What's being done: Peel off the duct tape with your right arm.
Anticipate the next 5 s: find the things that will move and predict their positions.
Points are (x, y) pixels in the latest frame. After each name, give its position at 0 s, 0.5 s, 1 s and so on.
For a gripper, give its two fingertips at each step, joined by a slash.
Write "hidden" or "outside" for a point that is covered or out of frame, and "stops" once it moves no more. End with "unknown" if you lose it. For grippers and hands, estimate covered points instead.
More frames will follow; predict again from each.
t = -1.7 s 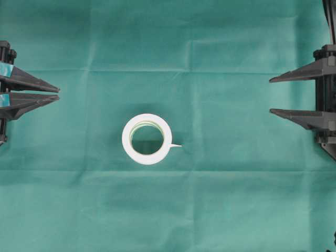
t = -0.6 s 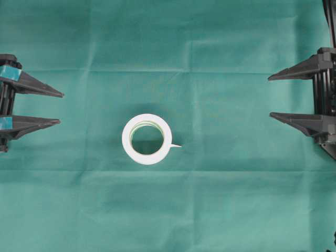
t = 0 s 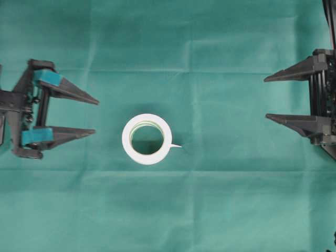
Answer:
white duct tape roll: (147, 139) (147, 139) (147, 139) (147, 139) (147, 139) (147, 139) (147, 139) (147, 139) (147, 139) (145, 138) (140, 132)
robot's left gripper: (99, 101)/(94, 137) (133, 108)/(126, 151) (150, 118)/(144, 158) (152, 126)/(145, 165) (153, 133)/(147, 170) (154, 137)/(148, 172) (154, 141)/(149, 174) (154, 142)/(149, 175) (153, 143)/(148, 175) (150, 155)/(148, 163) (146, 154)/(144, 161)
robot's right gripper: (269, 120)/(264, 80) (270, 121)/(265, 81) (274, 121)/(269, 81) (274, 121)/(269, 82) (274, 122)/(269, 82) (273, 122)/(269, 83) (273, 122)/(268, 83) stops

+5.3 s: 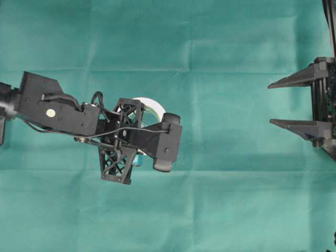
white duct tape roll: (140, 126) (141, 118) (145, 104) (146, 103) (146, 103) (146, 104) (145, 104) stops
robot's left gripper: (147, 148)/(145, 155) (148, 142)/(146, 150) (150, 128)/(148, 137) (152, 127)/(150, 136) (153, 126)/(151, 135) (152, 127)/(150, 135) (152, 123)/(150, 132) (151, 124)/(149, 133) (151, 126)/(149, 135) stops
robot's right gripper: (273, 125)/(269, 87) (273, 125)/(268, 87) (269, 125)/(265, 87) (246, 124)/(242, 87) (205, 131)/(202, 94) (190, 133)/(187, 96) (181, 135)/(179, 99) (178, 115)/(178, 110) (179, 112)/(179, 111) (179, 111)/(179, 111) (180, 108)/(180, 108)

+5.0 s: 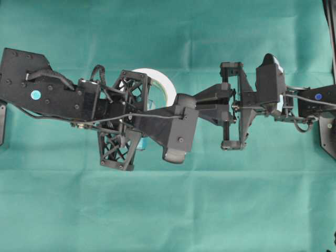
white duct tape roll: (144, 101) (145, 102) (145, 106) (146, 116) (151, 138) (161, 164) (170, 177) (177, 182) (177, 174) (164, 174) (165, 152)
robot's left gripper: (151, 127)/(149, 136) (148, 130)/(146, 139) (151, 133)/(149, 142) (151, 143)/(150, 151) (156, 164)/(153, 173) (159, 198)/(155, 206) (164, 213)/(159, 222) (169, 220)/(164, 230) (166, 210)/(161, 220) (158, 203)/(152, 214) (161, 185)/(156, 196)
robot's right gripper: (180, 108)/(180, 107) (181, 102)/(181, 102) (181, 99)/(181, 98) (183, 92)/(183, 92) (184, 89)/(184, 88) (187, 82)/(187, 82) (186, 81)/(187, 81) (181, 85)/(181, 84) (180, 86)/(180, 86) (182, 82)/(182, 81) (183, 82)/(183, 82)

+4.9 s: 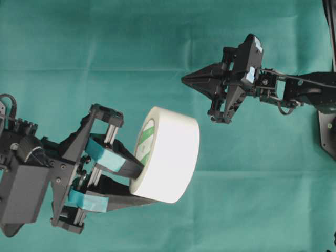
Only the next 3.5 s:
white duct tape roll: (165, 154) (163, 137) (161, 108) (161, 99) (161, 95) (160, 94) stops
robot's left gripper: (160, 187)/(156, 198) (160, 169)/(156, 180) (160, 138)/(157, 149) (161, 131)/(159, 142) (162, 127)/(160, 139) (162, 127)/(160, 139) (160, 125)/(158, 137) (160, 125)/(158, 137)
robot's right gripper: (183, 82)/(183, 82) (184, 85)/(184, 85) (184, 95)/(184, 95) (184, 102)/(185, 99) (182, 121)/(183, 101) (172, 121)/(173, 101) (163, 121)/(164, 101) (162, 111)/(162, 111)

